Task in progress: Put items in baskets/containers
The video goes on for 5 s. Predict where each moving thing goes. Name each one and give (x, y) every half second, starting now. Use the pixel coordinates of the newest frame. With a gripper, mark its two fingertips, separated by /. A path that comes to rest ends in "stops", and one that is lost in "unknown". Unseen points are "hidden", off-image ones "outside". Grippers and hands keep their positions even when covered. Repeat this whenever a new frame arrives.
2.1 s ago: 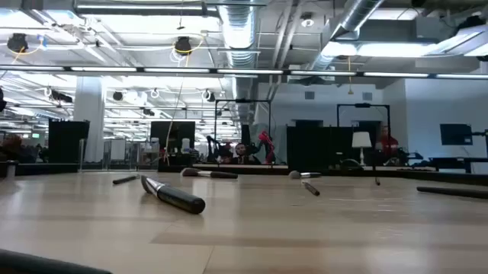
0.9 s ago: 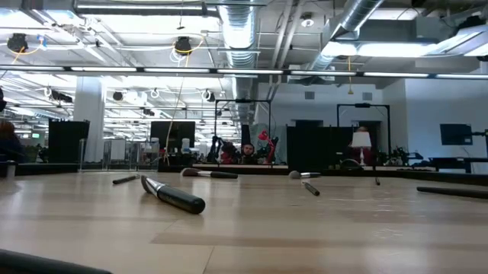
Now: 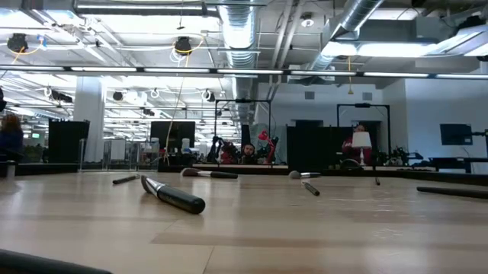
robot's left gripper: outside outside outside outside outside outside outside (187, 5)/(187, 3) (188, 35)/(188, 33) (179, 7)/(178, 5) outside
robot's right gripper: outside outside outside outside outside outside outside (304, 65)/(304, 65) (339, 125)/(342, 125) (378, 162)/(383, 161) (367, 161)/(372, 160)

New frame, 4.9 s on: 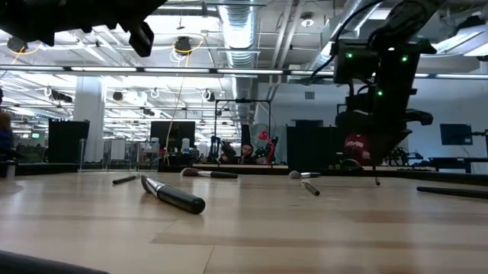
thin black makeup brush: (377, 181) (377, 181) (377, 181) (377, 181) (380, 181) (395, 181) (395, 181) (395, 182) (351, 146) (286, 62) (247, 41)
robot's left gripper: outside (168, 2)/outside outside outside outside outside outside outside outside outside (203, 22)/(200, 6)
robot's right gripper: (372, 161)/(377, 160) (380, 173)/(386, 173) (375, 174)/(380, 173) (372, 172)/(378, 172) (377, 181)/(383, 181) (380, 183)/(385, 183) (389, 190)/(392, 190) (392, 190)/(393, 190) (341, 140)/(342, 140) (272, 46)/(272, 46) (231, 22)/(231, 23)

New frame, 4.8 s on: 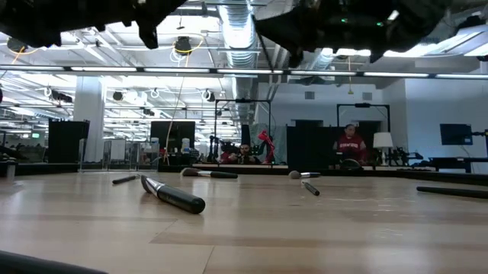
thin black makeup brush: (262, 43) (224, 37) (226, 42) (226, 43) (226, 44) (223, 50) (217, 60) (212, 70) (177, 95) (149, 117) (149, 127)
robot's left gripper: outside (214, 31)/(213, 16) (214, 26)/(211, 10) (220, 25)/(219, 9) (224, 25)/(224, 9) (226, 28)/(226, 18) (226, 29)/(226, 28) (215, 60)/(215, 60) (164, 88)/(165, 88) (151, 109)/(152, 109) (153, 119)/(155, 119)
robot's right gripper: (253, 27)/(253, 27) (220, 30)/(220, 30) (221, 32)/(221, 32) (220, 31)/(220, 31) (220, 38)/(220, 38) (220, 35)/(220, 35) (220, 39)/(220, 42) (230, 85)/(231, 88) (230, 85)/(231, 88) (229, 83)/(230, 86) (231, 89)/(232, 91)

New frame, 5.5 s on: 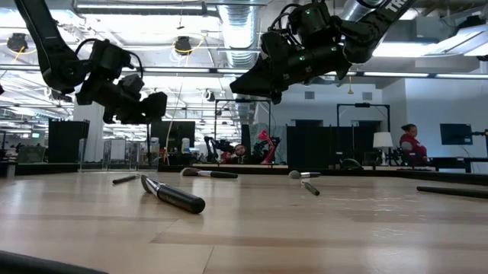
thin black makeup brush: (148, 138) (142, 149) stops
large fluffy powder brush: (209, 174) (209, 174) (209, 174) (209, 174) (209, 174) (209, 174) (209, 174) (205, 145) (204, 104) (209, 44) (212, 18)
robot's left gripper: (151, 121)/(161, 120) (158, 79)/(168, 75) (166, 54)/(175, 49) (168, 52)/(176, 46) (168, 53)/(177, 48) (169, 53)/(177, 47) (169, 48)/(177, 42) (170, 53)/(178, 47) (172, 27)/(175, 17) (181, 25)/(178, 12) (197, 30)/(193, 17)
robot's right gripper: (230, 87)/(231, 90) (238, 107)/(240, 108) (210, 126)/(213, 126) (208, 163)/(210, 163) (208, 167)/(214, 165) (215, 171)/(220, 170) (218, 181)/(223, 180) (221, 179)/(222, 179) (217, 101)/(218, 102) (221, 46)/(222, 48) (220, 29)/(220, 31)

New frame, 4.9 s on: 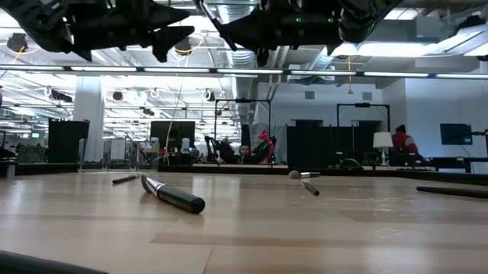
large fluffy powder brush: (212, 18) (212, 18) (212, 18) (213, 18) (208, 31) (198, 53) (158, 87) (132, 108) (124, 117) (123, 123) (123, 128)
robot's left gripper: (194, 29)/(190, 16) (198, 10)/outside (217, 15)/(214, 1) (216, 9)/(215, 0) (217, 17)/(217, 14) (207, 43)/(208, 41) (154, 90)/(158, 90) (129, 104)/(134, 104) (126, 109)/(131, 110) (124, 115)/(129, 115) (125, 119)/(131, 119)
robot's right gripper: (220, 30)/(220, 32) (219, 27)/(220, 30) (219, 27)/(219, 29) (219, 29)/(219, 31) (220, 34)/(220, 37) (239, 91)/(241, 93) (241, 94)/(244, 97) stops

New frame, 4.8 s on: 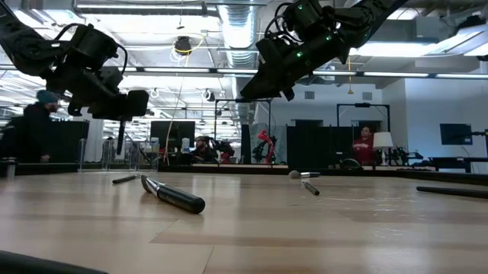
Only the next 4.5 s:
large fluffy powder brush: (123, 126) (123, 129) (124, 142) (123, 145) stops
robot's left gripper: (125, 119)/(131, 119) (123, 119)/(133, 119) (121, 114)/(135, 115) (128, 91)/(141, 89) (154, 61)/(161, 53) (162, 44)/(166, 35) (164, 42)/(167, 32) (165, 40)/(168, 30) stops
robot's right gripper: (241, 95)/(244, 98) (242, 96)/(244, 99) (242, 96)/(244, 99) (247, 103)/(249, 106) (277, 133)/(281, 134) (286, 140)/(290, 141) (333, 156)/(337, 156) (407, 159)/(408, 159) outside outside/(486, 187)

